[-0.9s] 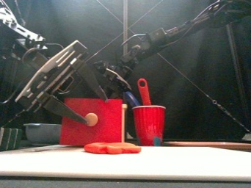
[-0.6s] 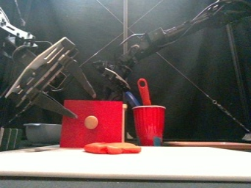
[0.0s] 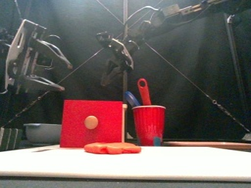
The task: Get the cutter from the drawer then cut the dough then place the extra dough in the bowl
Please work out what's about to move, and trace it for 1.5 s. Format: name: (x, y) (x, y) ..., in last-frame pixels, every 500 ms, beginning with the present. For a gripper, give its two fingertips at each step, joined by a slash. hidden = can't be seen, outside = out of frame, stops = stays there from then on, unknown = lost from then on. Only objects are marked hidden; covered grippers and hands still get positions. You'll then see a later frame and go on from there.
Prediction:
left gripper: (71, 68)/(64, 89) (70, 72)/(66, 91) (66, 75)/(62, 93) (65, 79)/(61, 96)
right gripper: (104, 86)/(102, 84) (100, 86)/(98, 84) (98, 98)/(94, 93) (100, 112)/(95, 108)

